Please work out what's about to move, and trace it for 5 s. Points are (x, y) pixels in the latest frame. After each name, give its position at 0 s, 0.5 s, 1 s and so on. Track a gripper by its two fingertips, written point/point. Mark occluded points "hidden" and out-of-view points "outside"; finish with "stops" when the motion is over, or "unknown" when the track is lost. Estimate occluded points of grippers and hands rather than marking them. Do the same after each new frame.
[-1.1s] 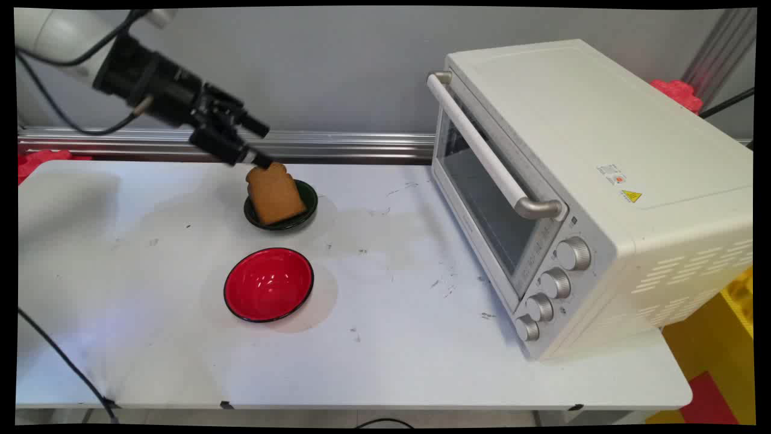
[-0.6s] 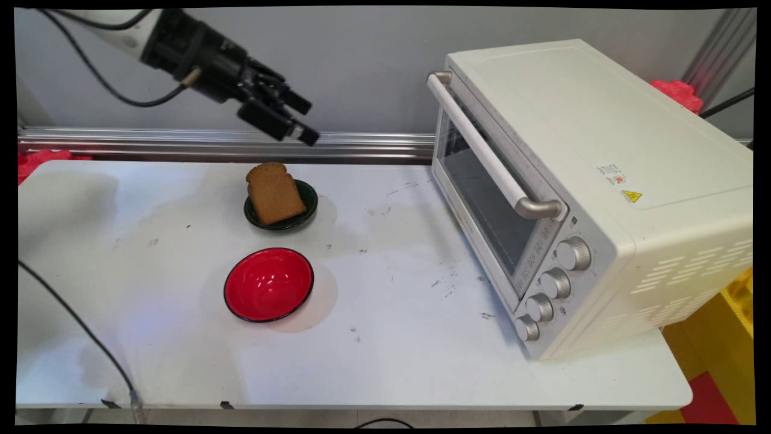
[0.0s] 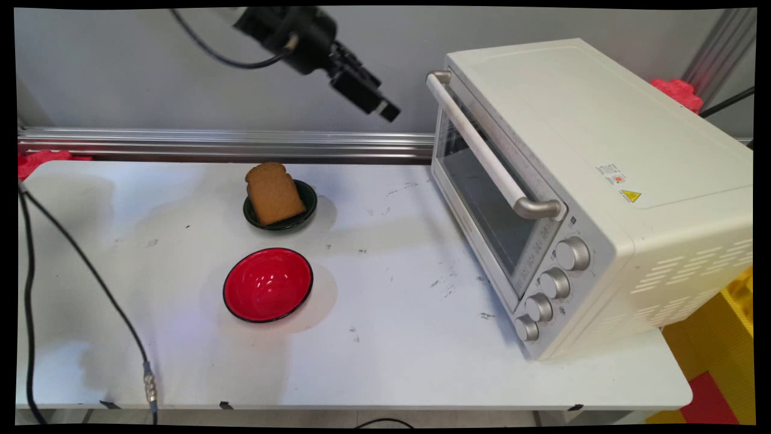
black robot gripper: (395, 116)/(378, 84) (440, 94)/(424, 72) (457, 87)/(446, 71) (462, 88)/(454, 75) (473, 101)/(465, 86) (482, 109)/(474, 95) (488, 115)/(480, 100) (487, 122)/(480, 107) (485, 128)/(478, 114) (485, 134)/(478, 119) (471, 143)/(464, 128)

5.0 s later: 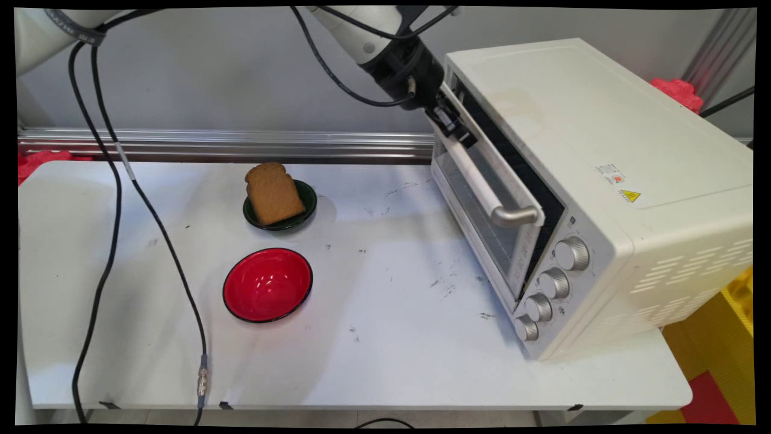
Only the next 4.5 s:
glass oven door with handle: (477, 187) (463, 191) (451, 195) (443, 200) (436, 205) (431, 209) (426, 213) (423, 217) (420, 221) (418, 224)
black robot gripper: (471, 143)/(464, 128) (445, 161)/(438, 144) (423, 172)/(416, 158) (407, 179)/(401, 167) (400, 192)/(393, 178) (395, 202)/(387, 190) (385, 209)/(379, 198) (381, 218)/(375, 207) (376, 224)/(370, 212) (371, 229)/(365, 217)

